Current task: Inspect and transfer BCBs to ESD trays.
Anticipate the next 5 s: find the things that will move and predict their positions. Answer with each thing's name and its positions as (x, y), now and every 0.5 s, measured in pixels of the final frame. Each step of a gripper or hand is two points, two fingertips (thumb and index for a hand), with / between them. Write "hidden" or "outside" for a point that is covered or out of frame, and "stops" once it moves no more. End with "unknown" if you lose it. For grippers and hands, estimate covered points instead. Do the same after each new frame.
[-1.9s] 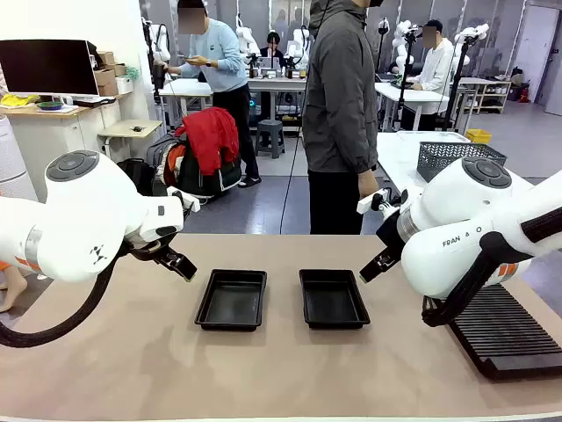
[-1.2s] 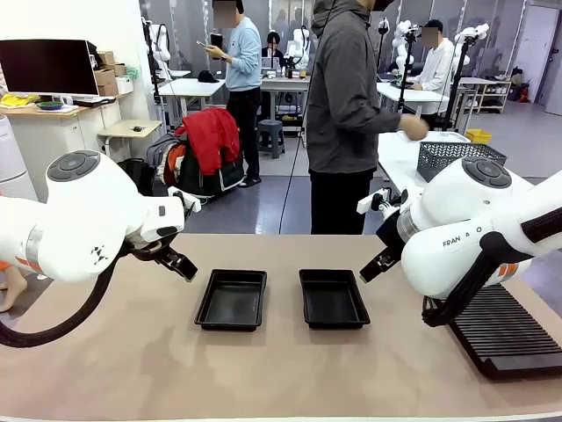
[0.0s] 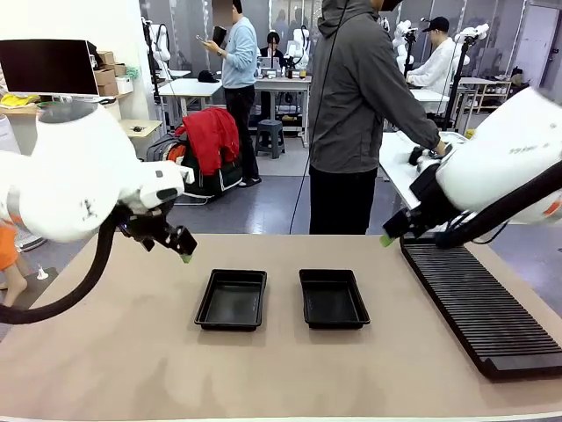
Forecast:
hand on the left: (449, 149)/(448, 157) (454, 115)/(454, 121) (449, 93)/(451, 99) (428, 97)/(432, 102) (410, 112)/(413, 117) (408, 115)/(410, 121) (419, 102)/(421, 106) (425, 103)/(427, 108) (441, 99)/(443, 105) stops
hand on the right: outside outside (414, 88)/(421, 85) (424, 93)/(437, 85) (429, 98)/(447, 84) (429, 98)/(448, 86) (422, 100)/(439, 94) (421, 102)/(430, 101) (426, 99)/(436, 97) stops
robot's left gripper: (187, 258)/(152, 246) (172, 221)/(131, 216) (149, 195)/(104, 193) (140, 183)/(94, 182) (139, 184)/(92, 183) (139, 184)/(92, 183) (133, 180)/(85, 181) (117, 160)/(67, 167) (109, 141)/(58, 151) (109, 120)/(59, 134) (111, 100)/(63, 112)
robot's right gripper: (416, 233)/(387, 239) (464, 206)/(433, 204) (503, 188)/(469, 178) (541, 164)/(506, 148) (560, 157)/(524, 138) outside/(528, 138) stops

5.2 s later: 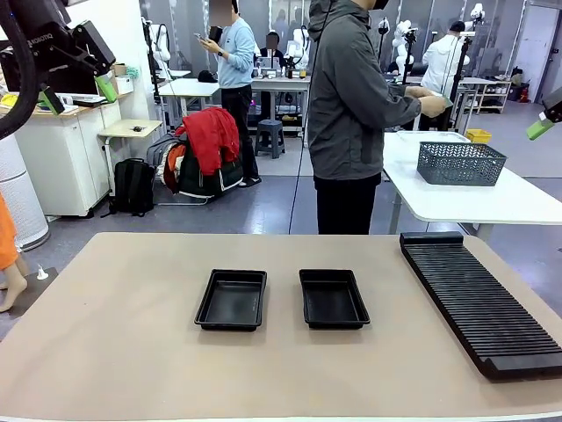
green circuit board: (441, 102) (441, 100) (436, 101) (432, 102) (428, 103) (397, 124) (385, 154) (416, 198) (458, 255) (459, 266) (459, 266)
hand on the left: (443, 99)/(445, 105) (440, 100)/(445, 108) (436, 98)/(441, 108) (432, 96)/(436, 108) (428, 94)/(432, 108) (396, 113)/(398, 129) (355, 141)/(354, 160) (325, 167)/(326, 185) (313, 178)/(317, 194) (314, 179)/(320, 196) (302, 194)/(307, 206)
hand on the right: (428, 98)/(438, 96) (424, 98)/(434, 94) (421, 98)/(430, 95) (417, 99)/(427, 96) (414, 100)/(423, 98) (396, 113)/(405, 111) (388, 146)/(396, 147) (422, 188)/(430, 191) (460, 242)/(467, 247) (461, 253)/(468, 261) (450, 213)/(467, 225)
robot's left gripper: (112, 100)/(64, 112) (107, 99)/(60, 109) (107, 100)/(59, 110) (107, 100)/(60, 110) (108, 100)/(60, 109) (101, 100)/(51, 106) (100, 98)/(49, 104) (100, 98)/(49, 103) (100, 98)/(49, 103) (100, 98)/(49, 104) (98, 104)/(50, 118)

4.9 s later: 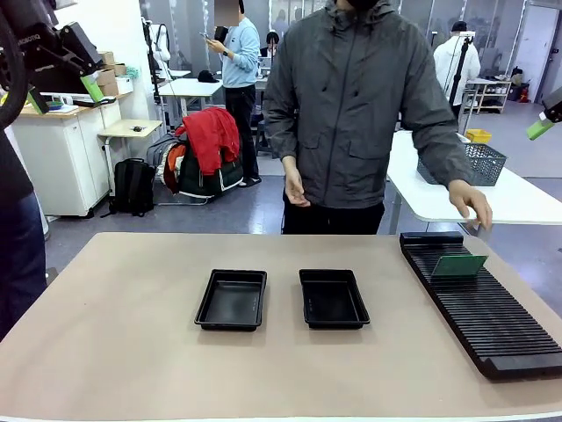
hand on the left: (302, 192)/(308, 205) (304, 201)/(304, 211) (328, 193)/(328, 202) (379, 162)/(376, 171) (436, 120)/(434, 129) (440, 132)/(441, 139) (445, 144)/(449, 149) (450, 156)/(457, 158) (453, 132)/(460, 131) (456, 107)/(463, 103) (445, 110)/(450, 109)
hand on the right: (466, 216)/(486, 229) (387, 202)/(393, 209) (369, 191)/(377, 194) (362, 178)/(365, 182) outside outside outside outside outside (423, 89)/(430, 84) (427, 94)/(438, 87)
robot's right gripper: outside/(529, 137) outside/(529, 137) outside/(529, 137) (557, 159)/(523, 146) (533, 175)/(507, 186) (515, 198)/(507, 222) (502, 216)/(509, 243) (489, 225)/(505, 252) (475, 235)/(491, 260) (462, 243)/(477, 266) (456, 249)/(470, 271)

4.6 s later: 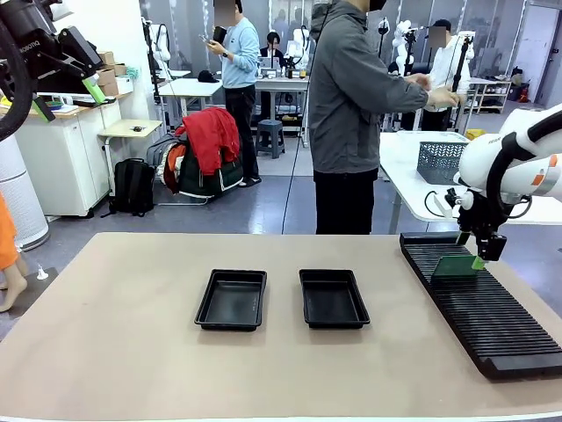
green circuit board: (459, 266) (459, 266) (459, 266) (459, 266) (459, 266) (459, 266) (459, 266) (459, 266) (459, 266) (458, 265) (466, 250)
hand on the left: (457, 102)/(464, 98) (442, 112)/(446, 112) (428, 121)/(429, 126) (416, 128)/(415, 137) (422, 114)/(423, 121) (429, 105)/(431, 111) (433, 105)/(435, 111) (434, 104)/(435, 110) (433, 104)/(434, 110) (432, 108)/(433, 115) (436, 110)/(437, 116)
hand on the right: (423, 89)/(430, 84) (428, 95)/(440, 88) (433, 101)/(450, 92) (436, 106)/(457, 94) (431, 104)/(450, 94) (424, 102)/(437, 96) (420, 102)/(429, 98) (420, 102)/(429, 99) (420, 102)/(429, 99) (418, 102)/(428, 100) outside
robot's right gripper: (461, 245)/(476, 268) (455, 250)/(469, 272) (454, 251)/(468, 273) (454, 250)/(468, 272) (455, 248)/(466, 269) (457, 252)/(467, 270) (458, 258)/(466, 271) (459, 261)/(464, 270) (460, 265)/(462, 269) (461, 266)/(461, 267) (463, 258)/(463, 259)

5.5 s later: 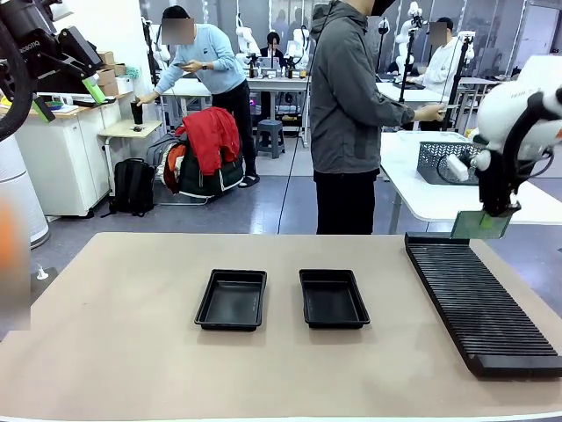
green circuit board: (480, 225) (510, 190) (520, 178) (519, 178) (517, 178) (503, 181) (434, 194) (370, 209) (324, 236) (278, 262) (240, 284)
hand on the left: (442, 107)/(444, 113) (440, 108)/(441, 112) (438, 106)/(440, 111) (420, 125)/(420, 132) (398, 152)/(396, 161) (376, 176)/(372, 186) (352, 187)/(349, 197) (334, 197)/(330, 206) outside outside outside
robot's right gripper: (487, 223)/(487, 224) (513, 192)/(514, 192) (523, 181)/(524, 182) (523, 181)/(523, 182) (523, 181)/(523, 182) (509, 183)/(509, 183) (442, 193)/(442, 193) (364, 212)/(364, 212) (299, 240)/(298, 239) (261, 266)/(261, 266) (239, 283)/(239, 282)

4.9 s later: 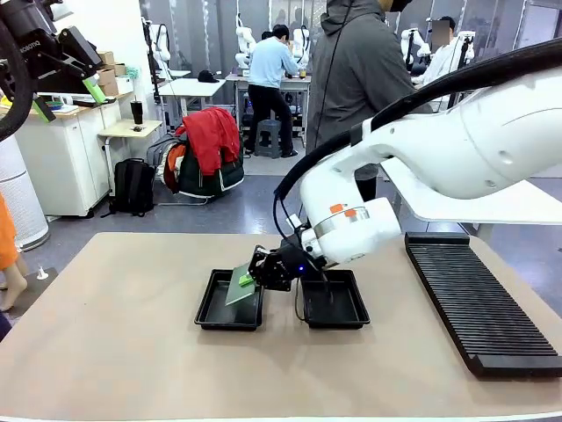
green circuit board: (241, 283) (236, 290) (231, 296) (227, 302) (225, 301) (228, 302) (234, 305) stops
hand on the right: outside outside outside outside (421, 93)/(430, 89) (427, 98)/(443, 90) (435, 104)/(456, 90) outside outside outside outside
robot's right gripper: (243, 281)/(242, 281) (230, 289)/(229, 288) (227, 294)/(226, 294) (228, 294)/(227, 294) (230, 296)/(225, 291) (240, 295)/(217, 279) (272, 280)/(239, 270) (278, 263)/(238, 256) (285, 263)/(244, 257) stops

